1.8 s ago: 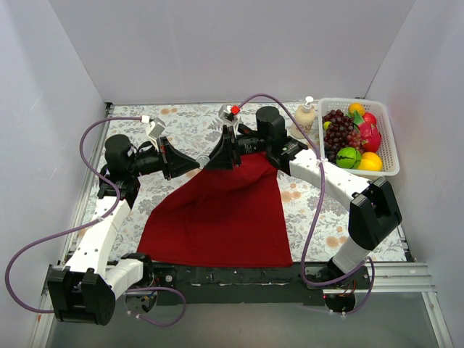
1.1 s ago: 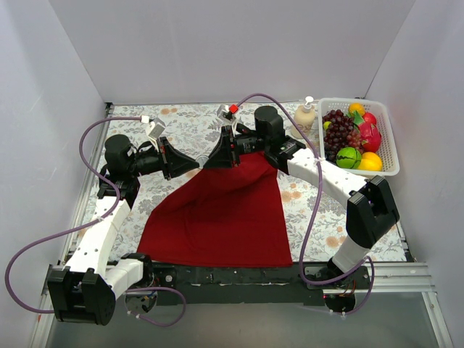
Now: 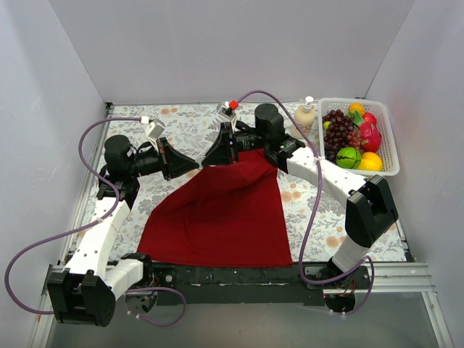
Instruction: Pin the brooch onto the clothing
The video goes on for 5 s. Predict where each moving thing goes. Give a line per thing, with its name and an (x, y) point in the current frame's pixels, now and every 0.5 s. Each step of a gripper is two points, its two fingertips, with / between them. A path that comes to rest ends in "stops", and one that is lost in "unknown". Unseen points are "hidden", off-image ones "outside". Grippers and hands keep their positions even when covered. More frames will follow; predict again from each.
red T-shirt: (223, 217) (223, 217) (223, 217) (223, 217) (223, 217) (223, 217) (223, 217) (223, 216) (221, 213) (219, 210) (217, 207)
round brooch: (202, 161) (201, 160) (200, 159) (199, 159) (200, 157) (203, 158) (204, 158) (202, 156) (198, 143) hidden hidden
robot's left gripper: (199, 164)/(199, 164) (199, 162)/(199, 162) (198, 160)/(198, 160) (197, 158)/(197, 158) (197, 157)/(198, 157) (199, 158)/(199, 158) (199, 158)/(199, 158) (197, 156)/(197, 157) (194, 147)/(194, 147) (183, 129)/(184, 129) (181, 127)/(182, 127)
robot's right gripper: (201, 162)/(201, 160) (201, 161)/(201, 160) (200, 158)/(200, 158) (201, 156)/(201, 156) (203, 156)/(203, 156) (205, 158)/(205, 158) (206, 158)/(206, 158) (212, 159)/(219, 143) (214, 163)/(222, 146) (224, 182)/(235, 169) (234, 187)/(251, 181)

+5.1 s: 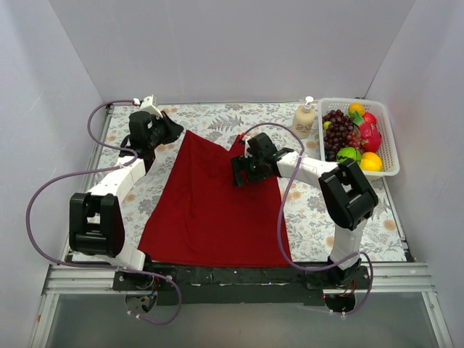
red T-shirt: (217, 207) (219, 198) (220, 189) (220, 189) (220, 189) (220, 189) (220, 189) (220, 189) (221, 188) (225, 186) (226, 186)
robot's left gripper: (181, 127)/(182, 127) (180, 124)/(180, 124) (171, 121)/(187, 114) (162, 120)/(181, 112) (155, 154)/(174, 141) (151, 196)/(171, 179) (146, 215)/(167, 199) (146, 220)/(168, 204) (148, 220)/(169, 204) (155, 229)/(175, 212) (168, 244)/(184, 234)
robot's right gripper: (234, 185)/(252, 179) (234, 166)/(251, 162) (233, 157)/(251, 154) (243, 159)/(262, 155) (258, 178)/(278, 174) (278, 201)/(299, 200) (282, 216)/(300, 215) (287, 226)/(287, 226) (290, 216)/(290, 216) (305, 203)/(305, 203) (307, 199)/(307, 199)

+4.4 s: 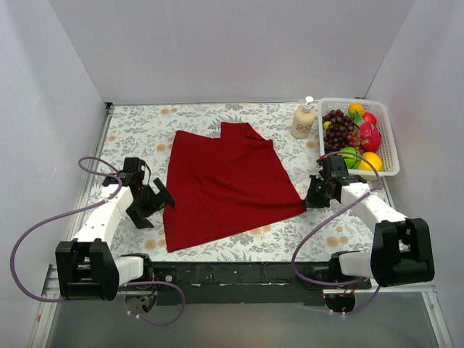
red T-shirt: (224, 186) (226, 186) (227, 186) (229, 186) (231, 173) (232, 150) (225, 132) (203, 141) (226, 171) (223, 108) (216, 107)
robot's left gripper: (153, 226)/(174, 209) (165, 240)/(180, 229) (170, 251)/(186, 243) (186, 250)/(191, 247) (195, 209)/(196, 209) (181, 119)/(181, 118) (146, 75)/(147, 74) (87, 58)/(88, 57) (132, 66)/(133, 65) (121, 37)/(122, 36) (96, 50)/(97, 49)
robot's right gripper: (303, 205)/(303, 205) (306, 201)/(306, 201) (310, 193)/(310, 193) (309, 193)/(309, 193) (308, 188)/(308, 188) (313, 132)/(313, 132) (323, 97)/(323, 97) (340, 81)/(340, 81) (326, 84)/(326, 84) (331, 52)/(331, 52) (344, 60)/(344, 60)

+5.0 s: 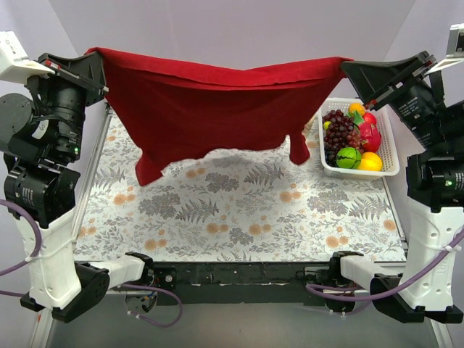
red T-shirt: (215, 107) (225, 146) (227, 139) (224, 99) (215, 132) (221, 140) (223, 125) (218, 71) (215, 134) (215, 158) (216, 168)
round brooch: hidden hidden hidden hidden hidden hidden hidden hidden (186, 130) (185, 137) (185, 139)
robot's left gripper: (96, 51)/(97, 50) (118, 56)/(119, 56) (139, 49)/(140, 49) (114, 43)/(115, 43) (94, 58)/(95, 57) (128, 65)/(129, 64) (133, 33)/(134, 33) (109, 24)/(110, 23) (137, 143)/(138, 142) (146, 197)/(147, 196) (143, 215)/(144, 215)
robot's right gripper: (344, 61)/(344, 61) (332, 64)/(332, 64) (318, 57)/(318, 57) (329, 55)/(329, 55) (340, 66)/(340, 66) (325, 64)/(325, 64) (301, 34)/(301, 34) (317, 23)/(317, 23) (298, 160)/(298, 160) (294, 208)/(294, 208) (296, 228)/(296, 228)

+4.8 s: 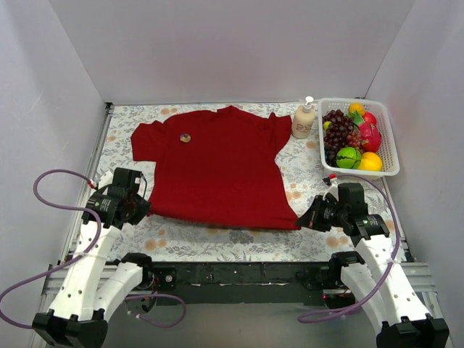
red T-shirt: (216, 166) (217, 171) (218, 178) (218, 183) stops
robot's left gripper: (144, 212)/(145, 211) (143, 218)/(143, 217) (141, 221)/(147, 213) (129, 210)/(148, 186) (149, 194)/(171, 178) (158, 191)/(172, 181) (154, 188)/(165, 177) (158, 195)/(168, 186) stops
robot's right gripper: (296, 222)/(296, 222) (296, 236)/(296, 236) (295, 244)/(296, 244) (290, 228)/(304, 230) (268, 216)/(282, 214) (207, 225)/(212, 218) (176, 230)/(176, 230) (164, 241)/(164, 241) (172, 243)/(172, 243) (159, 227)/(159, 227) (156, 231)/(156, 231)

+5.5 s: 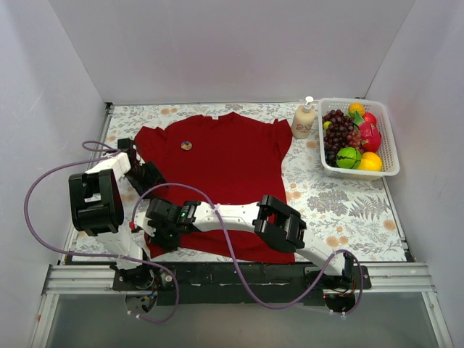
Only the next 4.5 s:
round brooch: (186, 145) (186, 145) (186, 145) hidden hidden (186, 145) (186, 145) (190, 145) (196, 144) (203, 144)
robot's left gripper: (157, 197)/(167, 188) (154, 194)/(164, 185) (154, 194)/(164, 185) (153, 194)/(165, 184) (148, 171)/(162, 159) (148, 147)/(163, 135) (146, 166)/(162, 154) (142, 167)/(159, 155) (136, 169)/(153, 157) (140, 165)/(155, 154)
robot's right gripper: (165, 252)/(165, 252) (173, 234)/(173, 234) (188, 235)/(188, 235) (198, 249)/(198, 249) (208, 171)/(208, 171) (241, 149)/(241, 149) (272, 148)/(272, 148) (285, 151)/(285, 151) (296, 164)/(296, 164) (301, 163)/(301, 163)

